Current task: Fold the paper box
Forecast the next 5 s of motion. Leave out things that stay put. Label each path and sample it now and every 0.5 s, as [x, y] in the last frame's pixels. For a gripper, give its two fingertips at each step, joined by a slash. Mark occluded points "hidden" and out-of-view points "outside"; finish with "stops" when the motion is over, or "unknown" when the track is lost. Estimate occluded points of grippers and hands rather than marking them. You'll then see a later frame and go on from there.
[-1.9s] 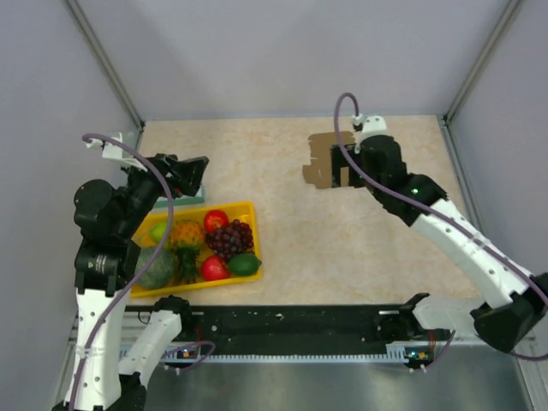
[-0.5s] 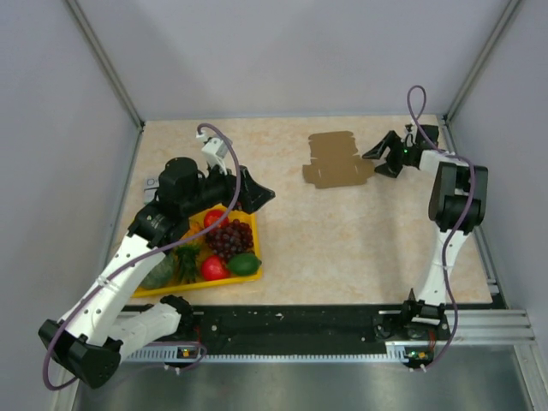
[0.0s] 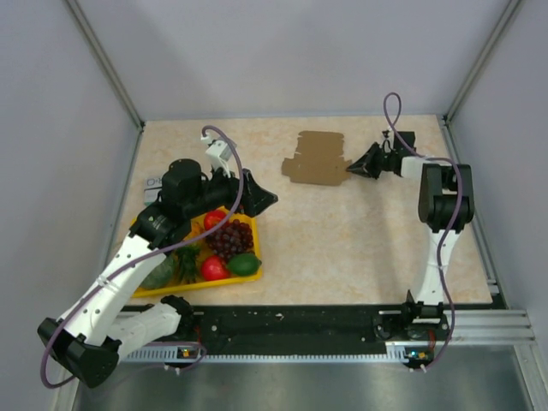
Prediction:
brown cardboard box blank: [318, 159] [320, 176] [328, 161] [333, 154] [328, 152] [305, 150] [302, 192] [313, 195] [323, 197] [334, 199] [334, 193]
robot's left gripper: [256, 189]/[277, 197] [272, 202]/[288, 200] [302, 206]/[315, 189] [315, 184]/[321, 173] [310, 170]/[310, 170] [285, 166]/[285, 166] [278, 194]/[278, 194] [286, 207]/[286, 207] [268, 186]/[284, 208] [253, 177]/[264, 182] [285, 184]/[289, 190]
robot's right gripper: [347, 170]/[347, 170] [349, 189]/[349, 189] [355, 185]/[355, 185] [360, 181]/[360, 181] [358, 185]/[357, 187] [358, 168]/[375, 172] [317, 166]/[331, 142] [300, 191]/[305, 171] [306, 193]/[306, 192] [351, 174]/[351, 174] [361, 168]/[361, 168]

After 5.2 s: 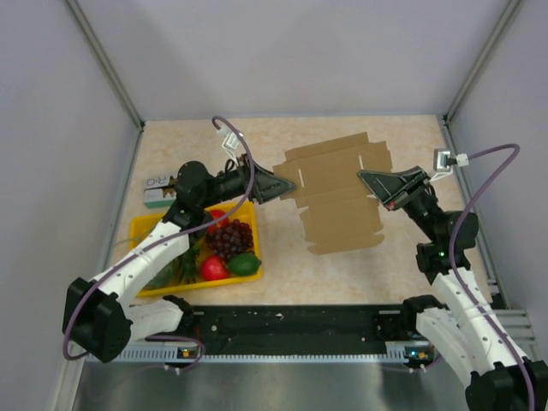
brown cardboard box blank: [335, 191] [325, 193] [312, 210] [313, 225] [312, 235] [311, 240] stops
robot's left gripper: [291, 181]/[295, 184] [292, 176]/[292, 176] [290, 195]/[290, 195] [291, 198]/[291, 198] [272, 170]/[273, 174] [290, 188]/[289, 189] [297, 193]/[297, 194] [303, 186]/[303, 188] [294, 182]/[295, 190] [293, 190]/[292, 196] [301, 195]/[300, 200]
robot's right gripper: [361, 170]/[361, 170] [349, 168]/[362, 165] [329, 183]/[339, 166] [316, 200]/[317, 197] [315, 211]/[315, 210] [316, 214]/[316, 214] stops

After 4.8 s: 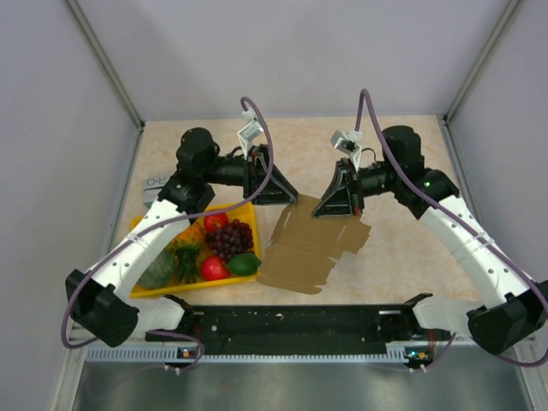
brown cardboard box blank: [310, 242] [309, 242] [307, 242] [310, 235] [317, 225] [315, 219] [315, 222] stops
robot's left gripper: [298, 194]/[297, 200] [302, 195]/[302, 197] [301, 193]/[301, 193] [257, 183]/[260, 188] [277, 216]/[277, 219] [277, 207]/[277, 209] [277, 199]/[277, 203] [284, 206]/[283, 210] [287, 213]/[286, 218] [276, 201]/[276, 205] [285, 207]/[284, 211]
robot's right gripper: [312, 212]/[312, 212] [310, 213]/[310, 212] [310, 211]/[310, 211] [321, 206]/[321, 206] [328, 196]/[328, 196] stops

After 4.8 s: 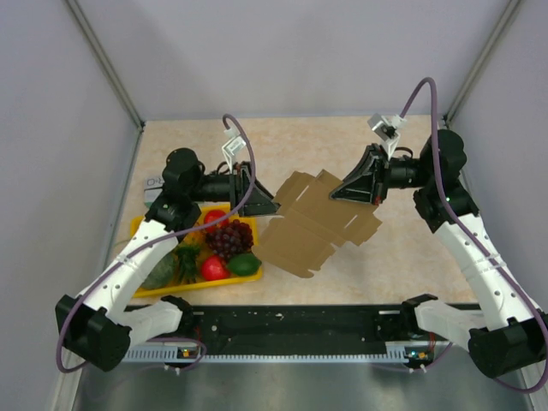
brown cardboard box blank: [314, 222] [314, 228] [312, 219] [312, 221] [312, 225] [313, 230] [312, 233] [308, 229] [307, 225] [312, 227] [314, 228]
robot's left gripper: [283, 205]/[282, 209] [287, 208]/[286, 213] [290, 218]/[289, 221] [271, 201]/[270, 204] [281, 208]/[280, 211] [287, 216]/[286, 219] [287, 216]/[285, 222] [289, 213]/[289, 218] [289, 205]/[290, 206] [269, 201]/[273, 206] [278, 220]/[279, 230]
robot's right gripper: [328, 193]/[328, 193] [327, 196]/[327, 196] [326, 191]/[326, 191] [325, 193]/[325, 193] [325, 194]/[325, 193] [323, 197]/[322, 197] [322, 199]/[322, 198] [317, 197]/[317, 196] [317, 192]/[318, 192] [323, 200]/[323, 200] [324, 195]/[324, 195]

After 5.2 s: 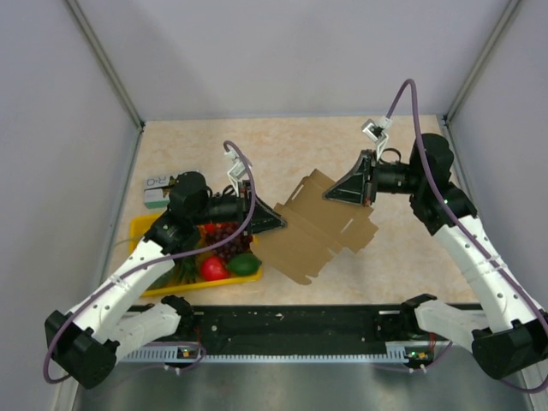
brown cardboard box blank: [313, 227] [323, 228] [325, 232] [324, 230] [320, 227] [317, 226] [314, 226] [312, 232] [312, 237] [316, 236] [321, 238]
robot's left gripper: [285, 219]/[286, 222] [269, 199]/[281, 202] [289, 210]/[299, 213] [305, 209]/[312, 213] [301, 216]/[308, 219] [294, 212]/[298, 214] [293, 210]/[295, 211] [293, 211]/[293, 211] [298, 219]/[298, 219] [300, 217]/[300, 217] [300, 222]/[300, 222]
robot's right gripper: [323, 193]/[323, 193] [329, 196]/[329, 196] [331, 207]/[331, 207] [328, 204]/[329, 204] [327, 202]/[327, 202] [326, 200]/[326, 200] [326, 199]/[326, 199] [325, 203]/[325, 203] [322, 215]/[325, 215] [327, 210]/[335, 209] [327, 197]/[346, 191]

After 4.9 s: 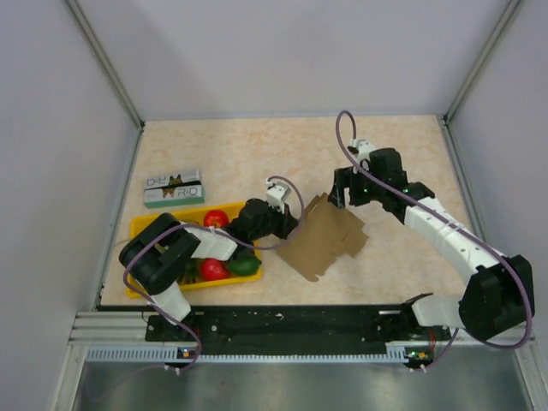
robot's right gripper: [328, 199]/[348, 193] [309, 200]/[325, 206] [303, 207]/[314, 218] [306, 208]/[307, 210] [302, 207]/[306, 214] [321, 191]/[332, 201] [340, 215]/[350, 219] [342, 214]/[353, 216] [338, 210]/[342, 211] [336, 212]/[338, 212] [333, 214]/[339, 214]

